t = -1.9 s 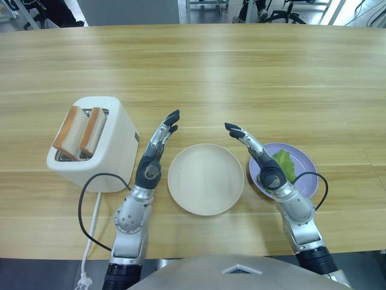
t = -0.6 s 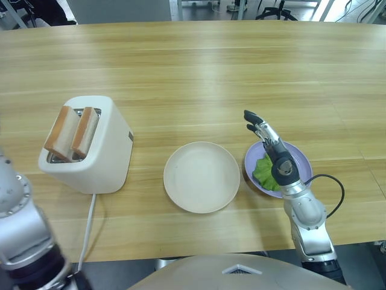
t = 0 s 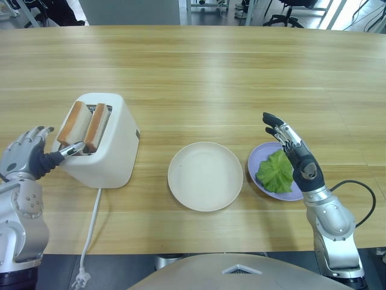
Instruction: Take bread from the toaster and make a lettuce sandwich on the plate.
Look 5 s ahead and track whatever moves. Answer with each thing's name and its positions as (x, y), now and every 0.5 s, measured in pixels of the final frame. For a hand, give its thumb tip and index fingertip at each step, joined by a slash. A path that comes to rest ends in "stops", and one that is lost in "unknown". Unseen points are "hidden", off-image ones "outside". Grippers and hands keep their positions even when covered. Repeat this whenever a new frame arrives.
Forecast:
slice of white bread: (75, 128) (73, 126) (74, 95) (137, 131) (201, 166) (208, 185) (205, 188) (204, 188) stops
green lettuce leaf: (276, 172) (277, 172) (278, 173) (277, 171) (277, 169) (277, 169) (286, 167) (280, 152) (239, 166) (202, 183) (202, 183)
beige plate: (206, 176) (207, 176) (208, 177) (208, 176) (208, 176) (203, 184) (200, 185) (198, 185) stops
purple plate: (282, 172) (283, 172) (285, 173) (284, 171) (284, 169) (283, 169) (291, 160) (292, 158) stops
left robot hand: (84, 144)/(53, 128) (79, 141)/(60, 123) (73, 91)/(53, 73) (136, 123)/(120, 108) (199, 155)/(187, 143) (207, 172)/(197, 159) (207, 164)/(191, 139) (188, 156)/(167, 122) (169, 168)/(157, 127) (156, 181)/(154, 135) (161, 180)/(155, 132)
right robot hand: (308, 173)/(263, 114) (312, 173)/(267, 113) (288, 171)/(264, 121) (285, 173)/(274, 130) (282, 174)/(284, 139) (278, 180)/(280, 148) (284, 175)/(280, 148) (280, 155)/(270, 125) (240, 166)/(223, 139) (204, 180)/(181, 159) (207, 190)/(185, 163)

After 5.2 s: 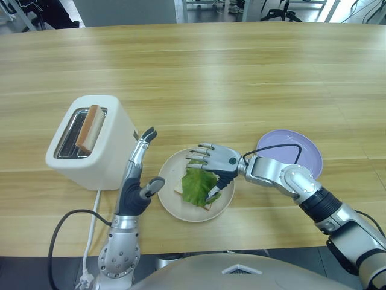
slice of white bread: (90, 130) (92, 130) (95, 128) (96, 128) (96, 125) (80, 67) (174, 101) (207, 162) (199, 174) (191, 178) (204, 175)
green lettuce leaf: (200, 184) (200, 182) (201, 181) (202, 183) (203, 183) (204, 183) (203, 183) (201, 184) (196, 185) (192, 187) (204, 184)
purple plate: (289, 156) (290, 157) (288, 159) (291, 161) (292, 162) (294, 164) (292, 162) (291, 160) (287, 159) (286, 160) (291, 162)
left robot hand: (163, 181)/(156, 132) (136, 171)/(96, 109) (107, 150)/(72, 123) (108, 137)/(76, 121) (101, 130)/(83, 117) (69, 71)/(44, 55) (156, 101)/(140, 88) (194, 157)/(183, 152) (190, 170)/(178, 163) (182, 161)/(163, 140) (153, 151)/(125, 103)
right robot hand: (206, 199)/(186, 166) (209, 201)/(191, 163) (288, 195)/(227, 153) (331, 187)/(258, 144) (338, 183)/(264, 142) (312, 199)/(246, 143) (244, 247)/(224, 174) (239, 241)/(216, 181) (219, 237)/(199, 196) (211, 236)/(193, 198) (223, 231)/(204, 194)

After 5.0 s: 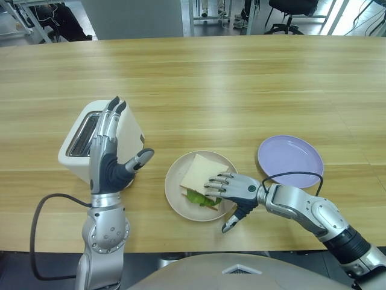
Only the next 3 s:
slice of white bread: (206, 187) (206, 188) (205, 187) (205, 183) (207, 159) (211, 138) (216, 134)
slice of white bread: (204, 175) (204, 176) (204, 176) (204, 172) (206, 147) (212, 127) (218, 123)
green lettuce leaf: (204, 184) (206, 186) (205, 185) (205, 181) (206, 156) (210, 135) (215, 131)
beige plate: (203, 186) (203, 187) (202, 186) (202, 182) (204, 157) (209, 134) (215, 131)
left robot hand: (153, 151)/(125, 103) (158, 160)/(160, 156) (183, 225)/(188, 221) (180, 233)/(185, 226) (186, 197)/(189, 192) (185, 171)/(189, 156) (180, 179)/(183, 146)
right robot hand: (223, 231)/(204, 194) (223, 194)/(217, 180) (237, 246)/(228, 242) (225, 234)/(219, 230) (220, 201)/(216, 196) (222, 171)/(217, 162) (233, 164)/(226, 148)

